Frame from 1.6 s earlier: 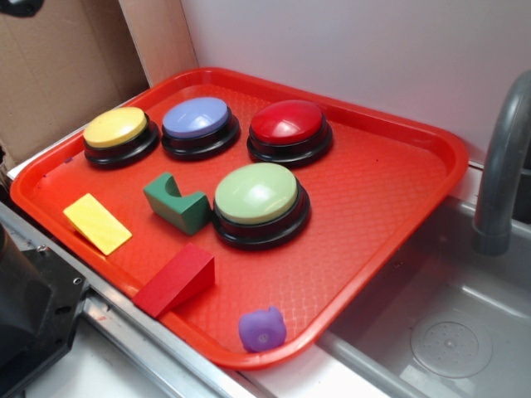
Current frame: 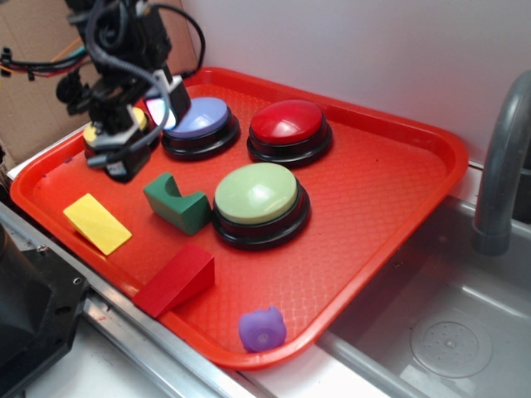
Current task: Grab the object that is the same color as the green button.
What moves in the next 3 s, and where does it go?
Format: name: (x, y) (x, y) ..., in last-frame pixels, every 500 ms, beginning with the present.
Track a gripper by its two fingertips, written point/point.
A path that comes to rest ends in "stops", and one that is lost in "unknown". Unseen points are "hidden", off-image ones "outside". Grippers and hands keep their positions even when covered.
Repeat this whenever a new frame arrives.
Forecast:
green arch block: (177, 205) (177, 205) (177, 205) (174, 199) (153, 176) (106, 123) (76, 75)
robot's right gripper: (179, 127)/(150, 169) (187, 164)/(150, 206) (197, 188)/(161, 228) (190, 198)/(171, 221) (170, 188)/(160, 206) (116, 123)/(120, 136) (81, 66)/(99, 75)

